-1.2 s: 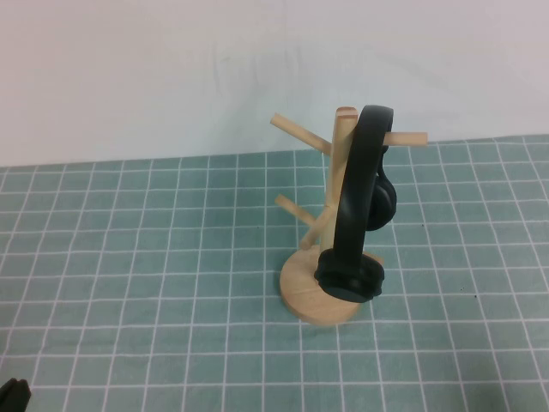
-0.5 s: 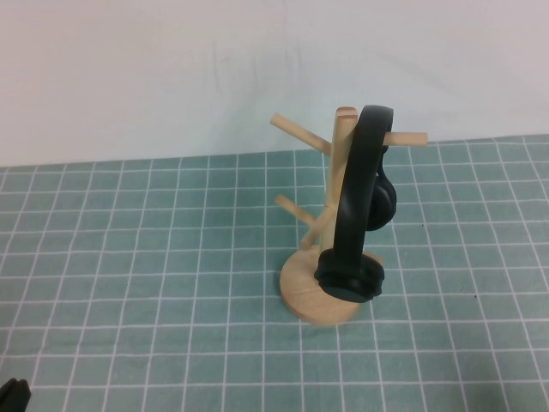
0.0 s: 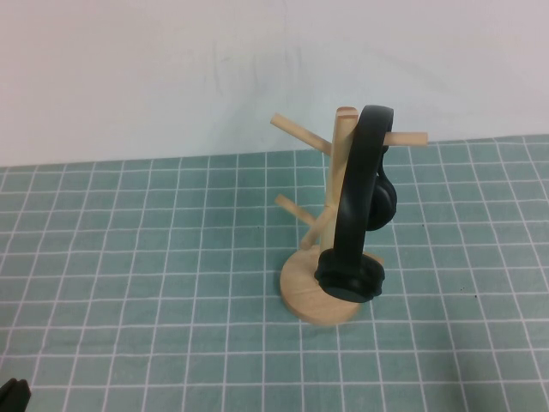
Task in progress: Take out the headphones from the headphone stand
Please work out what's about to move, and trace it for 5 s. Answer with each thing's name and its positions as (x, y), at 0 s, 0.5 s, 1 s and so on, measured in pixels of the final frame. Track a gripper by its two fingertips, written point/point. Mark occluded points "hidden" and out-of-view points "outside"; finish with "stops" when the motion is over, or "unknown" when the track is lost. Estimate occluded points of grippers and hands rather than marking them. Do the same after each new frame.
black headphones: (359, 204) (359, 204) (359, 204) (359, 204) (359, 204) (359, 204) (359, 204) (359, 204) (359, 204) (368, 204) (377, 204)
wooden headphone stand: (330, 224) (330, 224) (330, 224) (330, 224) (330, 224) (330, 224) (330, 224) (330, 224) (330, 224) (333, 216) (336, 209)
robot's right gripper: outside outside outside outside outside (402, 217)/(408, 221) (381, 181)/(397, 200) (372, 164)/(388, 187) (340, 183)/(356, 202) (344, 182)/(346, 185) (351, 171)/(353, 173)

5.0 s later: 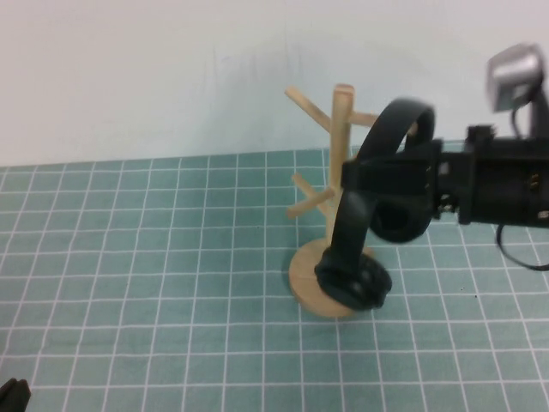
black headphones: (377, 204) (421, 255) (465, 305) (510, 355) stops
robot's right gripper: (351, 171)/(353, 173) (439, 258)/(442, 255) (500, 275)/(506, 277) (461, 306)/(466, 310) (471, 305)/(501, 314) outside outside outside outside outside outside

